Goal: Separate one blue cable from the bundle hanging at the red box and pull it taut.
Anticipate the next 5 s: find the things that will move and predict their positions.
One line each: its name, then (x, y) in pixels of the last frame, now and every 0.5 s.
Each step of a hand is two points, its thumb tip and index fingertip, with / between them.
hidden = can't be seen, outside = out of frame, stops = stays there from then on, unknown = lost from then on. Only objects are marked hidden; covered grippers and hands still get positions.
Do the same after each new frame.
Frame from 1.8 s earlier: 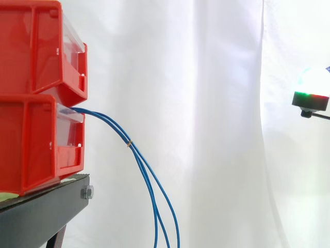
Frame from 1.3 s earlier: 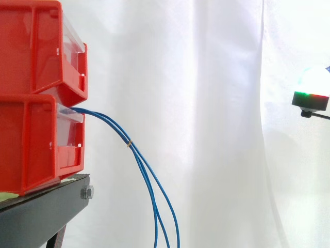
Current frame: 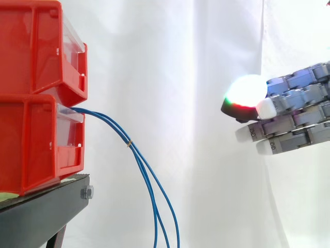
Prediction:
blue cable: (139, 159) (139, 159) (139, 159) (139, 159) (139, 159) (139, 159) (139, 159) (139, 159) (139, 160) (144, 157) (158, 150)
blue cable: (142, 157) (142, 157) (142, 157) (142, 157) (142, 157) (142, 157) (142, 157) (142, 157) (141, 158) (145, 156) (161, 150)
blue cable: (138, 160) (138, 160) (138, 160) (138, 160) (138, 160) (138, 160) (138, 160) (137, 160) (137, 161) (142, 159) (157, 152)
five-fingered robot hand: (329, 25)/(241, 91) (324, 34)/(240, 99) (313, 52)/(232, 114) (296, 86)/(204, 148) (276, 114)/(186, 169) (234, 126)/(153, 176) (225, 129)/(150, 177) (208, 137)/(135, 190) (189, 133)/(122, 177) (181, 139)/(125, 167) (186, 130)/(139, 162)

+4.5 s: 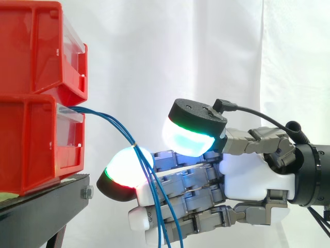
blue cable: (144, 157) (158, 150) (168, 143) (173, 137) (182, 128) (190, 116) (193, 108) (194, 103) (195, 105) stops
blue cable: (145, 156) (161, 150) (170, 143) (174, 137) (184, 128) (192, 117) (195, 108) (197, 103) (197, 106) stops
blue cable: (142, 159) (157, 152) (167, 145) (171, 138) (181, 130) (191, 122) (195, 120) (196, 120) (195, 122) (194, 123) (170, 133)
five-fingered robot hand: (181, 139)/(125, 167) (186, 130)/(139, 162) (187, 130)/(151, 155) (186, 132)/(157, 147) (189, 116)/(164, 135) (188, 98)/(168, 120) (185, 85)/(167, 107) (183, 77)/(165, 99) stops

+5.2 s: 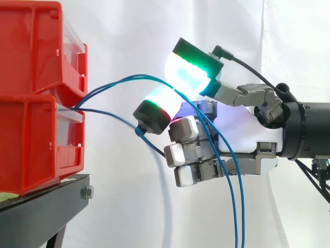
blue cable: (194, 107) (195, 97) (193, 101) (195, 101) (189, 111) (186, 113) (185, 109) (182, 116) (183, 124) (187, 118) (192, 113)
blue cable: (196, 109) (198, 99) (196, 104) (197, 102) (191, 110) (189, 114) (188, 110) (185, 117) (187, 125) (190, 119) (194, 114)
blue cable: (146, 144) (152, 143) (153, 144) (152, 145) (150, 146) stops
five-fingered robot hand: (182, 78)/(165, 100) (184, 69)/(165, 91) (183, 74)/(164, 95) (181, 72)/(164, 94) (177, 83)/(160, 104) (178, 87)/(157, 107) (180, 85)/(158, 101) (175, 93)/(151, 108) (176, 100)/(148, 116) (179, 92)/(156, 111) (181, 86)/(163, 106)

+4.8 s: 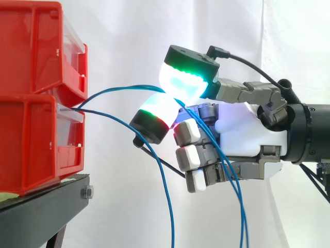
blue cable: (192, 114) (192, 112) (197, 110) (196, 111) (199, 109) (202, 107) (199, 107) (198, 109) stops
blue cable: (193, 115) (196, 114) (199, 111) (200, 113) (198, 115) (197, 117) (197, 120) (195, 119) stops
five-fingered robot hand: (178, 87)/(161, 107) (186, 85)/(165, 105) (183, 73)/(170, 105) (181, 81)/(169, 107) (189, 86)/(170, 105) (196, 90)/(172, 103) (194, 82)/(169, 102) (181, 69)/(166, 103) (179, 78)/(167, 106) (179, 79)/(167, 106) (179, 76)/(167, 106)

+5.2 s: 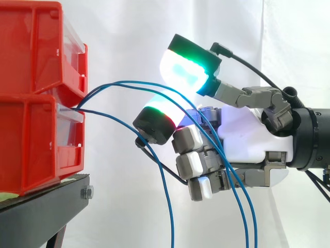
blue cable: (197, 110) (196, 111) (196, 111) (198, 113) (197, 112) (193, 109) (195, 113) (200, 125) (199, 124) stops
blue cable: (194, 120) (195, 121) (195, 121) (196, 123) (186, 128) (152, 140) (152, 145) (137, 153) (88, 147) (107, 154) (117, 150)
blue cable: (149, 147) (149, 147) (149, 147) (149, 147) (141, 150) (117, 162) (148, 152) (162, 167) (173, 185) (153, 174) (101, 178)
five-fingered robot hand: (178, 74)/(167, 106) (180, 79)/(167, 107) (183, 78)/(167, 106) (179, 81)/(167, 107) (179, 81)/(167, 107) (182, 83)/(168, 106) (184, 88)/(171, 113) (191, 104)/(178, 130) stops

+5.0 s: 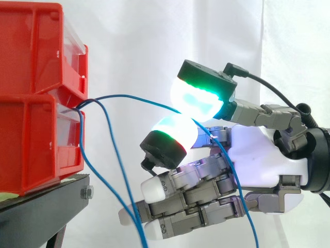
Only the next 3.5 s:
blue cable: (197, 123) (198, 123) (198, 123) (199, 124) (204, 129) stops

